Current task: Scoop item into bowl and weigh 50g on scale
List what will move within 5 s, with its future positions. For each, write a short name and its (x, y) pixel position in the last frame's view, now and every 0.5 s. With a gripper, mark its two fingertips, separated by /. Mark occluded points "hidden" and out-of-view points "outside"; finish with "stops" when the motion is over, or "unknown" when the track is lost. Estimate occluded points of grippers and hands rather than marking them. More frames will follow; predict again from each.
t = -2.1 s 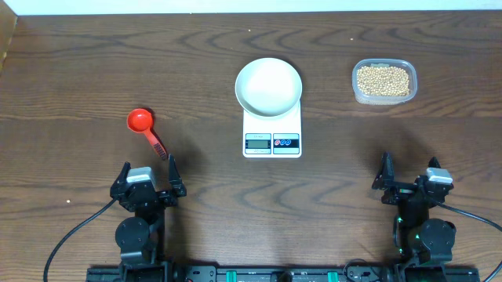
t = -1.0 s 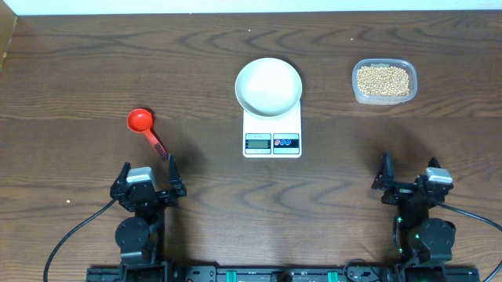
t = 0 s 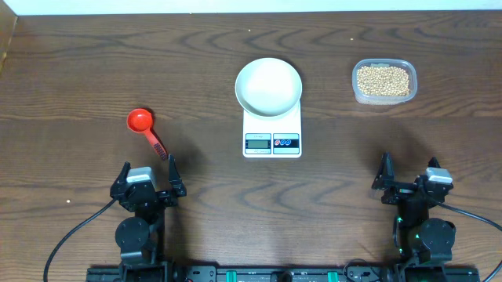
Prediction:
robot's left gripper: (130, 162)/(170, 157) (130, 162)/(170, 157) (130, 162)/(170, 157) (130, 162)/(170, 157) (130, 162)/(170, 157) (130, 162)/(170, 157) (130, 162)/(170, 157) (130, 162)/(170, 157) (128, 162)/(169, 157) (127, 160)/(168, 155) (119, 137)/(163, 133)

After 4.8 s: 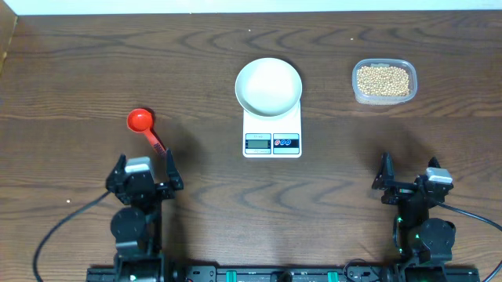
red measuring scoop: (146, 131) (146, 131) (146, 131) (146, 131) (146, 131) (146, 131) (146, 131) (146, 131) (146, 130) (149, 125) (144, 88)
robot's left gripper: (124, 153)/(167, 149) (117, 104)/(161, 101) (112, 91)/(148, 85) (125, 114)/(156, 105) (95, 117)/(130, 102) (109, 126)/(132, 117) (118, 125)/(136, 117) (122, 119)/(138, 113) (126, 122)/(139, 117) (133, 121)/(134, 120) (122, 88)/(123, 87)

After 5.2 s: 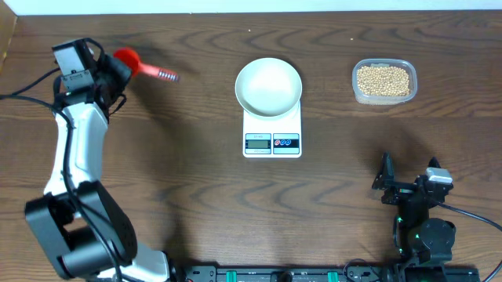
red measuring scoop: (140, 66) (174, 50) (197, 47) (215, 52) (246, 59) (266, 64) (265, 61) (264, 67) (269, 65) (293, 52) (317, 39)
robot's left gripper: (123, 67)/(124, 66) (162, 49)/(162, 48) (189, 52)/(190, 51) (195, 55)/(196, 54) (232, 61)/(233, 60) (247, 64)/(248, 63) (247, 63)/(248, 62) (246, 69)/(247, 68) (246, 70)/(247, 69) (240, 78)/(253, 61) (240, 69)/(261, 60)
robot's right gripper: (387, 154)/(430, 160) (387, 154)/(430, 160) (387, 153)/(430, 159) (373, 153)/(411, 154) (355, 119)/(390, 113) (316, 67)/(335, 62) (287, 71)/(293, 70) (286, 71)/(290, 70) (285, 72)/(286, 72) (288, 70)/(288, 70) (342, 48)/(342, 48)

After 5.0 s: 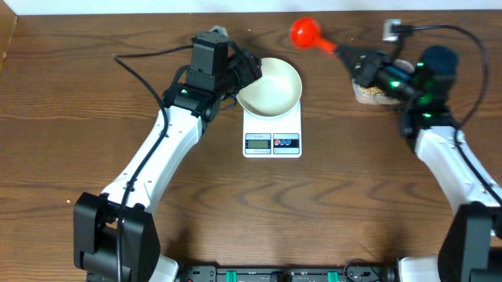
red measuring scoop: (317, 39) (329, 43) (342, 47) (343, 49) (342, 51) stops
robot's left gripper: (240, 69)/(261, 60) (278, 122)/(280, 122) (278, 128)/(279, 128) (280, 136)/(281, 137) (280, 141)/(280, 141) (280, 136)/(281, 137) (276, 134)/(277, 135) (278, 134)/(279, 135) (280, 136)/(281, 137) (280, 139)/(281, 140) (279, 131)/(280, 132)
robot's right gripper: (342, 48)/(342, 48) (364, 55)/(364, 55) (363, 57)/(363, 57) (362, 59)/(362, 59) (362, 62)/(362, 62) stops

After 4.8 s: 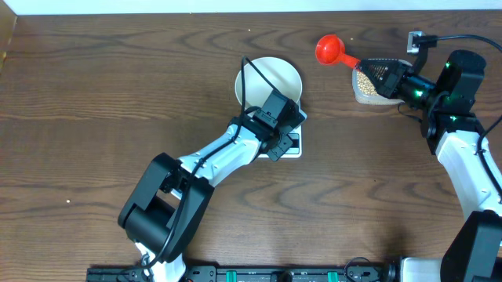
red measuring scoop: (342, 55) (342, 55) (342, 59) (341, 68) (349, 62) (359, 59) (360, 59) (359, 61) stops
robot's left gripper: (278, 137)/(279, 137) (279, 131)/(280, 132) (280, 121)/(281, 122) (278, 113)/(279, 113) (277, 113)/(278, 114) (278, 116)/(279, 116) (277, 131)/(278, 132) (277, 133)/(278, 134) (276, 139)/(277, 140) stops
robot's right gripper: (361, 63)/(361, 63) (361, 63)/(361, 63) (360, 66)/(360, 66) (358, 74)/(358, 74) (366, 68)/(366, 68) (380, 66)/(380, 66) (380, 66)/(380, 66) (379, 68)/(379, 68) stops

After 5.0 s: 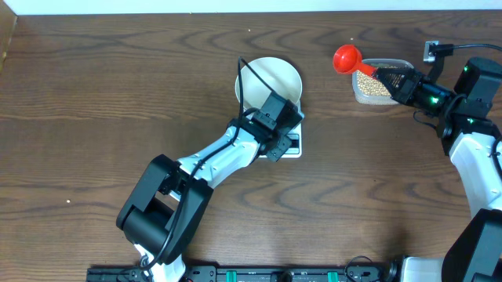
robot's left gripper: (276, 139)/(277, 140) (277, 137)/(278, 138) (278, 135)/(279, 135) (277, 139)/(278, 140) (281, 139)/(282, 140) (282, 138)/(282, 139) (285, 124)/(286, 125) (280, 136)/(281, 136) (279, 138)/(280, 139) stops

